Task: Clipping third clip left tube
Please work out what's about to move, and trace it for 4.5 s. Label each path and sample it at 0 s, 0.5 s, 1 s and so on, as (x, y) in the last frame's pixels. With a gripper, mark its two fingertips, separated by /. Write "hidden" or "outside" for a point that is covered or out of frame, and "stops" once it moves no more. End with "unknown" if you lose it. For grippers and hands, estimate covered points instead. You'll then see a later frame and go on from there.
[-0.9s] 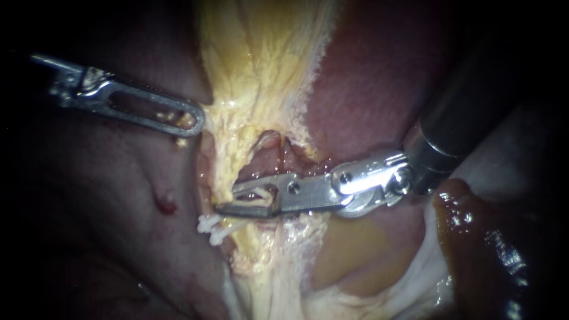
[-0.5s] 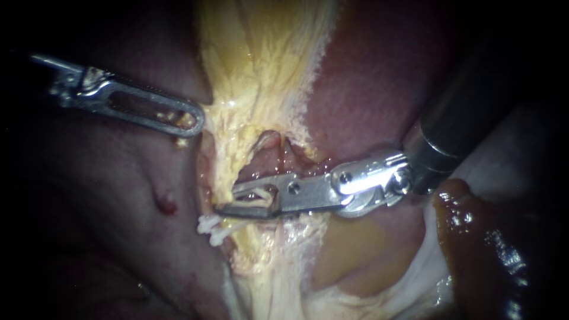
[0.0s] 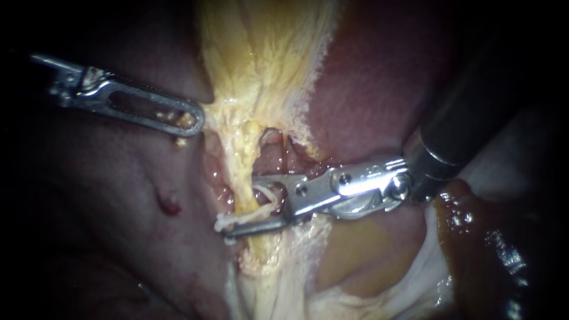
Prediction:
white plastic clip: (253, 204) (245, 210) (233, 211) (220, 205) (230, 193) (234, 205) (236, 212) (237, 206) (241, 205) (246, 203)
yellowish tissue tube: (244, 189) (240, 190) (235, 190) (232, 189) (242, 186) (245, 190) (248, 196) (250, 195) (253, 194) (256, 192)
right gripper: (224, 235)/(233, 186) (217, 244)/(219, 192) (204, 246)/(202, 193) (188, 239)/(186, 188) (200, 227)/(197, 177) (212, 241)/(202, 189) (212, 249)/(201, 199) (211, 239)/(203, 195) (213, 229)/(208, 199) (215, 220)/(213, 204)

